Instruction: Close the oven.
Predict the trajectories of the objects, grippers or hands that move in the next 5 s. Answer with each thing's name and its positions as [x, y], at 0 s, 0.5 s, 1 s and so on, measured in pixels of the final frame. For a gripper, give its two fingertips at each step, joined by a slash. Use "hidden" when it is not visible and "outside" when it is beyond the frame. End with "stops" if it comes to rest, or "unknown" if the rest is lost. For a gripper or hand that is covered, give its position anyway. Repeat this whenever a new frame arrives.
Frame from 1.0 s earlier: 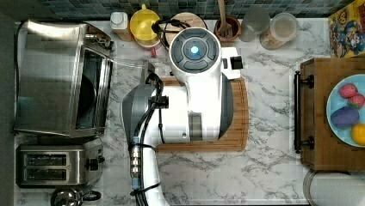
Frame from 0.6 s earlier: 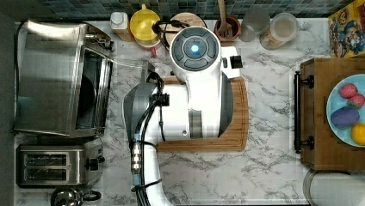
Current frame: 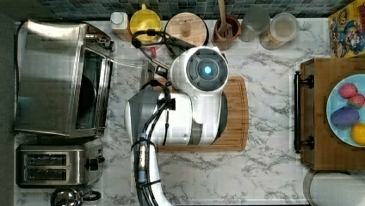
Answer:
glass toaster oven door: [129, 98] [129, 98] [129, 98] [129, 98] [129, 98] [129, 98] [129, 98] [129, 98] [127, 97] [124, 97] [111, 95]
gripper: [180, 79]/[175, 77] [168, 98]/[164, 97] [169, 101]/[164, 100] [171, 99]/[168, 98] [165, 109]/[162, 108] [155, 108]/[152, 107] [152, 104]/[149, 103] [151, 103]/[147, 102] [147, 101]/[144, 100] [142, 97]/[137, 97] [129, 93]/[124, 92]

